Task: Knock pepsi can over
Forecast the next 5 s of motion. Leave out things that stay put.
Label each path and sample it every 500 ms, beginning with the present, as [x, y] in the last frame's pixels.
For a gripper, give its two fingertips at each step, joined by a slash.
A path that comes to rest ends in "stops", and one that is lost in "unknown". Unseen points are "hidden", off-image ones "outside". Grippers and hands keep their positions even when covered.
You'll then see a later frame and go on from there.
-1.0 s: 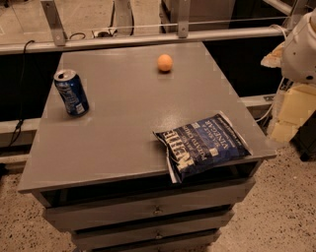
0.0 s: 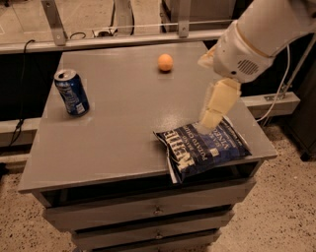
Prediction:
blue pepsi can: [72, 93] [72, 93] [72, 93] [72, 93] [72, 93] [71, 92] [76, 86] [96, 67] [122, 60] [135, 72] [136, 83]
robot gripper with yellow fingers: [204, 129]/[199, 62] [144, 122]/[146, 63] [104, 121]/[112, 67] [75, 120]/[87, 71] [59, 118]/[74, 73] [55, 110]/[65, 77] [64, 93]/[71, 75] [87, 77]/[92, 57] [117, 72]/[117, 52] [133, 86]/[129, 64] [136, 97]/[129, 74]

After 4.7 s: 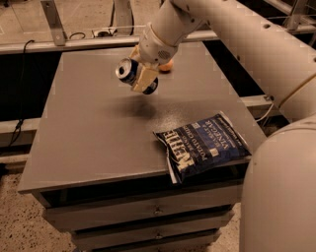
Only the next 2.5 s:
blue pepsi can: [137, 76] [136, 87] [129, 96] [117, 107] [113, 110] [112, 109]
robot gripper with yellow fingers: [135, 90]/[131, 68] [136, 100]/[128, 76] [137, 109]/[122, 77] [140, 114]/[116, 68] [157, 104]/[132, 53] [171, 95]/[149, 44]

